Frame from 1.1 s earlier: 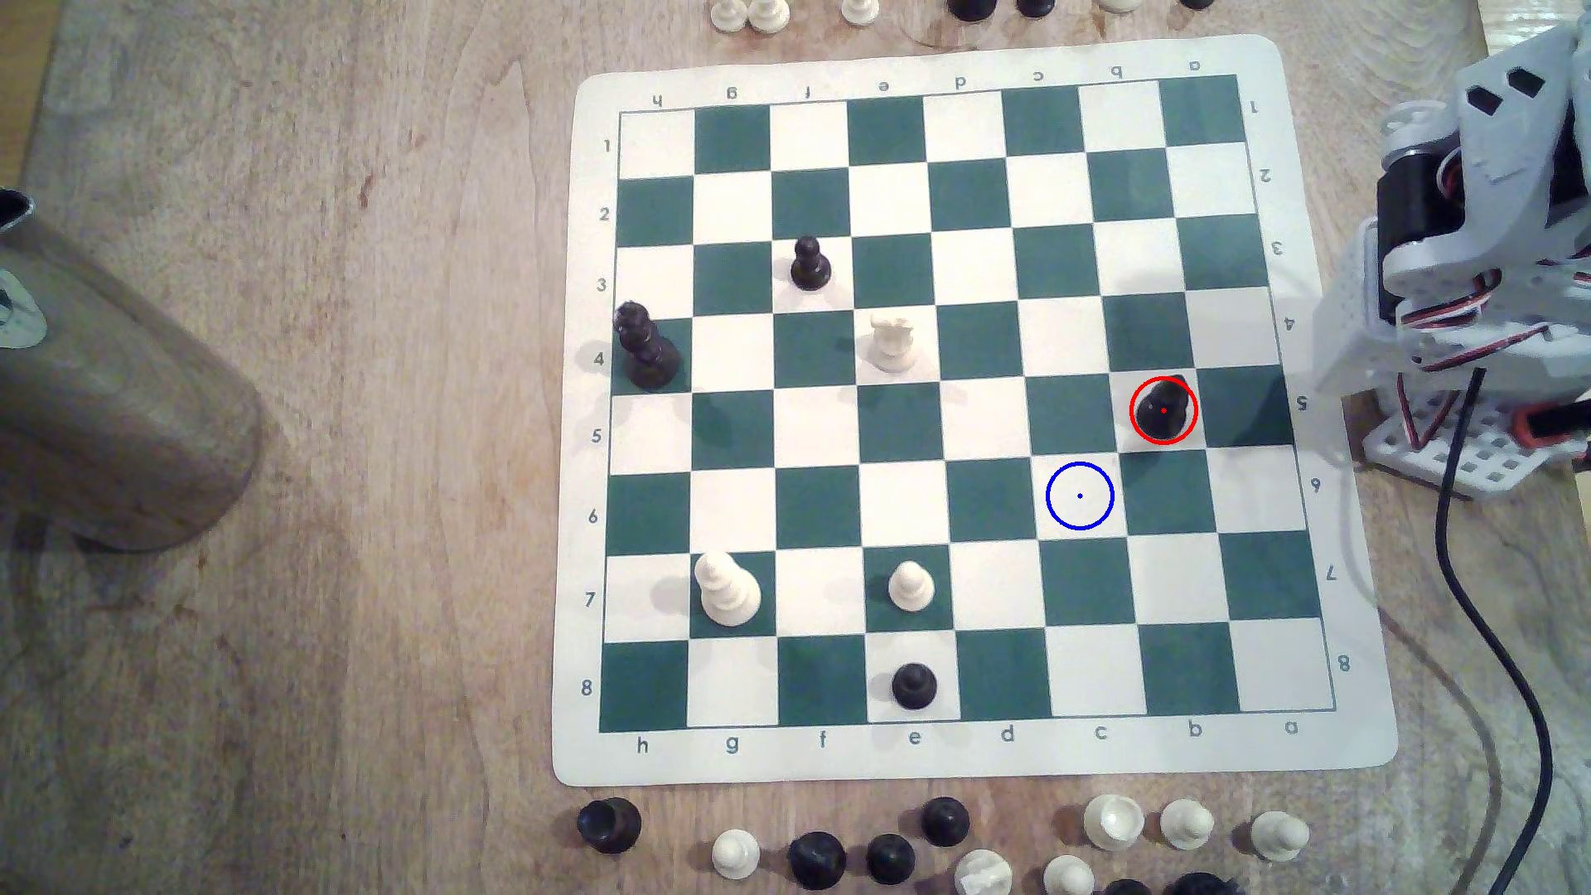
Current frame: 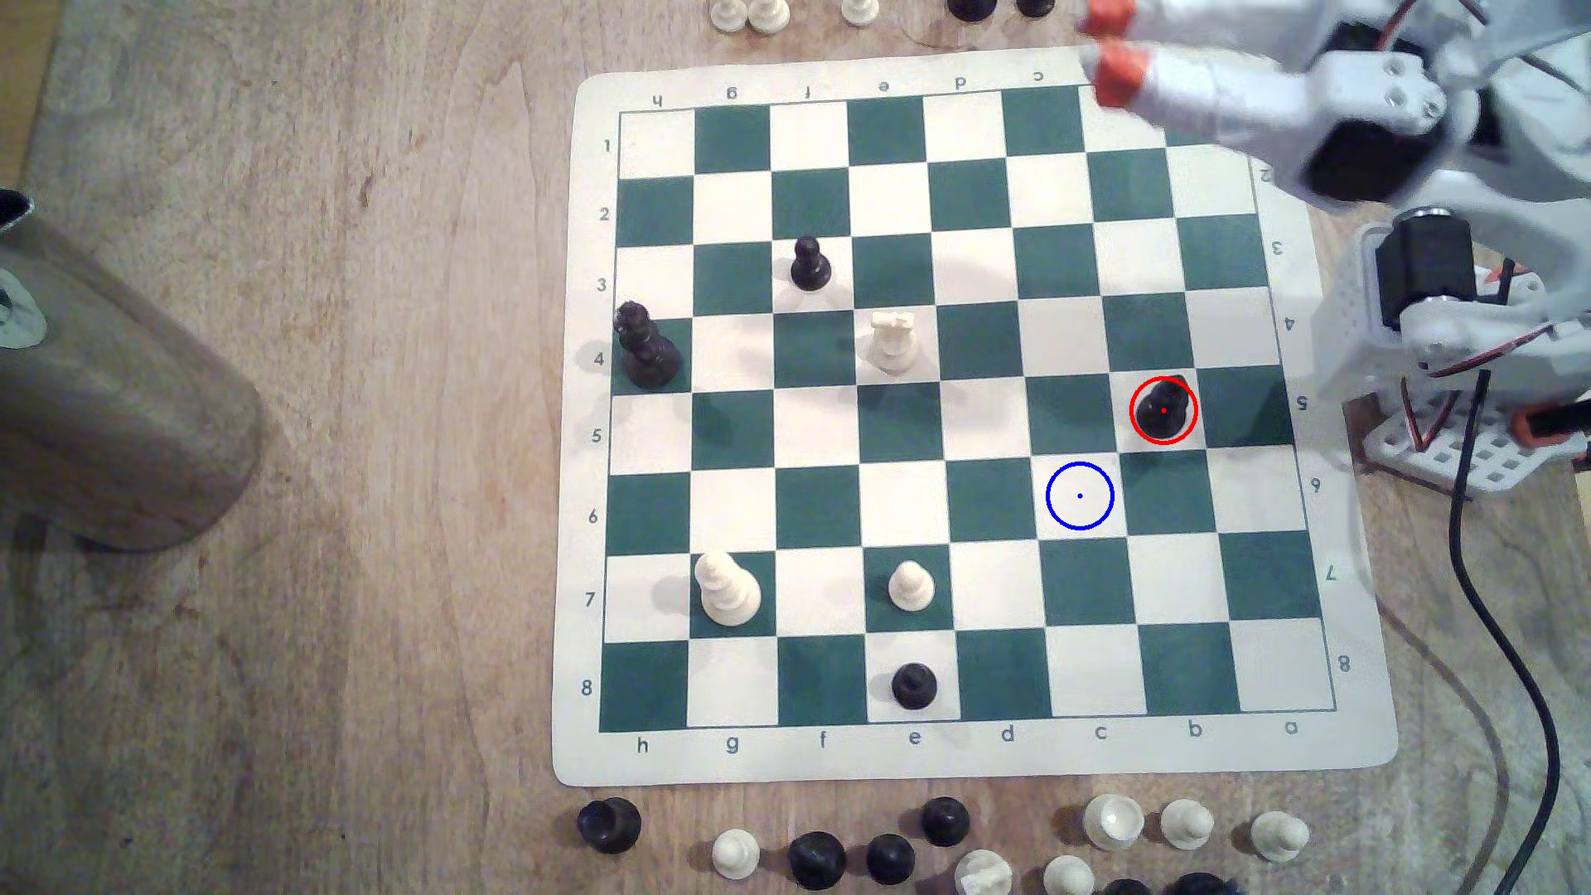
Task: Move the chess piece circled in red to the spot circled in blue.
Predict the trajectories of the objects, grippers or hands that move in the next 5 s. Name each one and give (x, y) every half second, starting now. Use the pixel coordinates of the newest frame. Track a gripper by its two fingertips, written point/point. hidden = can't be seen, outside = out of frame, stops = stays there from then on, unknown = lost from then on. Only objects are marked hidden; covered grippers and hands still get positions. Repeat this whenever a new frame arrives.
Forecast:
black chess piece: (1161, 408) (1161, 408) (1161, 408) (1161, 408) (1161, 408) (1163, 405) (1166, 400) (1169, 395) (1143, 402) (1088, 458) (1077, 492)
gripper: (1055, 37)/(1055, 55) (1124, 248)/(1127, 267) (1149, 303)/(1157, 340) (1163, 353)/(1169, 390) (1148, 362)/(1154, 401) (1155, 374)/(1162, 409) (1159, 386)/(1164, 412) (1156, 392)/(1160, 408) (1169, 354)/(1173, 372) (1088, 457)/(1094, 474) (1071, 482)/(1077, 498)

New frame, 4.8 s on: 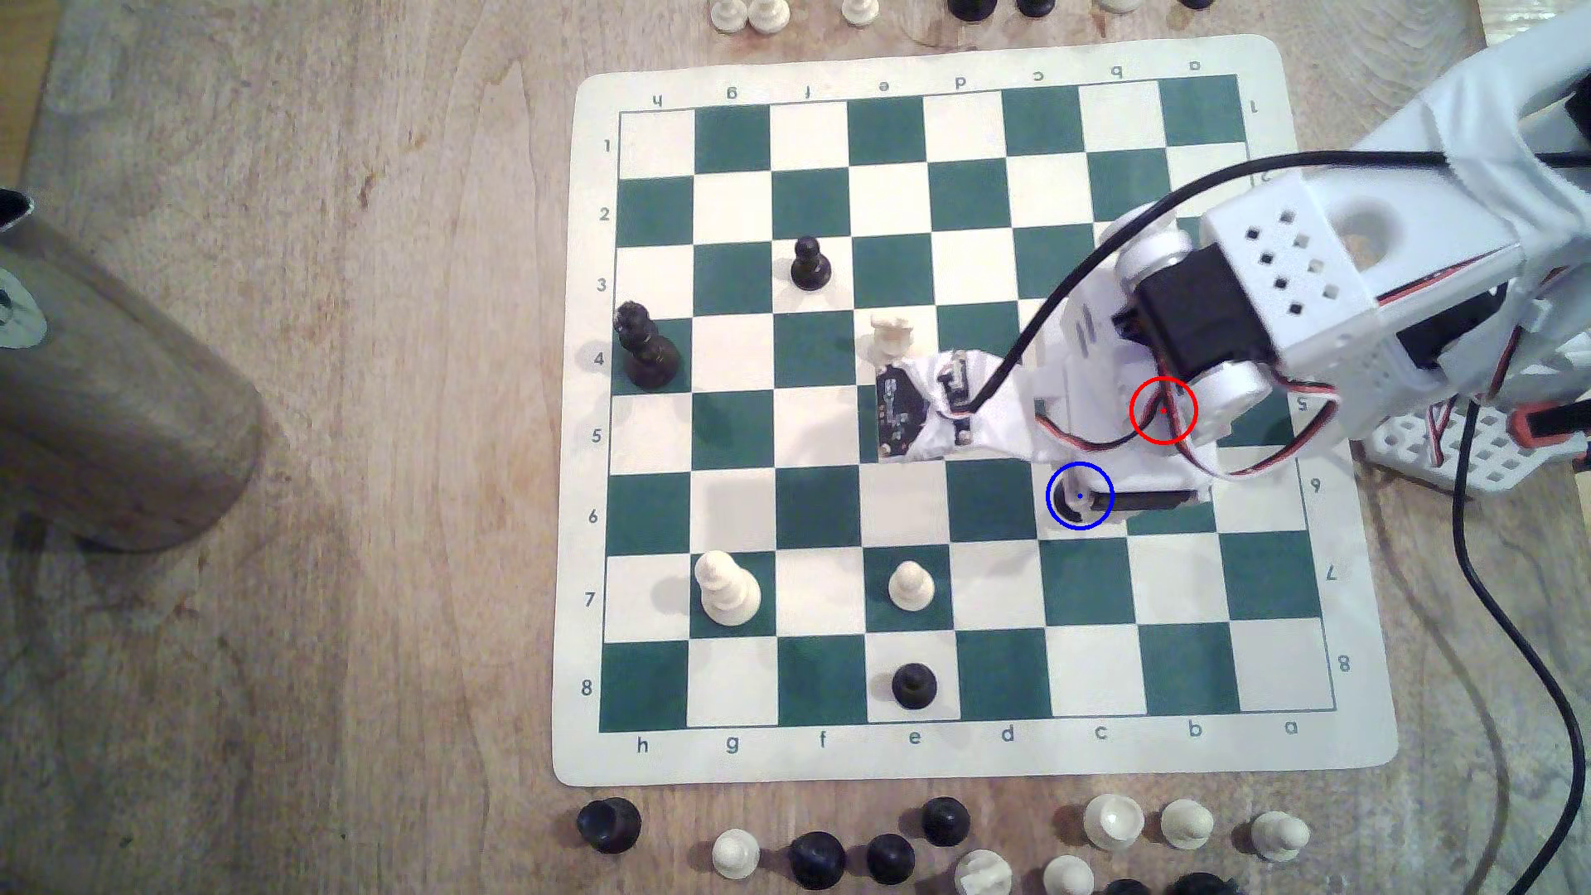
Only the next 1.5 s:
gripper: (1077, 477)/(1083, 493) (1073, 484)/(1079, 501) (1071, 477)/(1076, 493) (1054, 464)/(1076, 539)

